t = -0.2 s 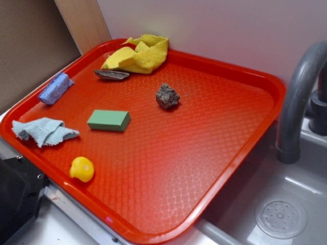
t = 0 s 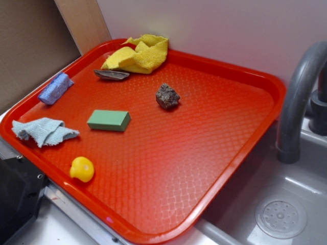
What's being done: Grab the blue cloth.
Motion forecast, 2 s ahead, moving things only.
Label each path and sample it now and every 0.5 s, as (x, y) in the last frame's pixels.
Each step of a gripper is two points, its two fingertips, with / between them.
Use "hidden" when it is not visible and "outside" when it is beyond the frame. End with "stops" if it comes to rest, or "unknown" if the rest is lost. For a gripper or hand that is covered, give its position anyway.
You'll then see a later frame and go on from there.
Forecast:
light blue cloth: (44, 132) (44, 132) (45, 132) (46, 130) (42, 119)
robot's right gripper: outside (5, 44)/(23, 59) (32, 99)/(47, 118) (41, 128)/(54, 150) (29, 110)/(44, 129)

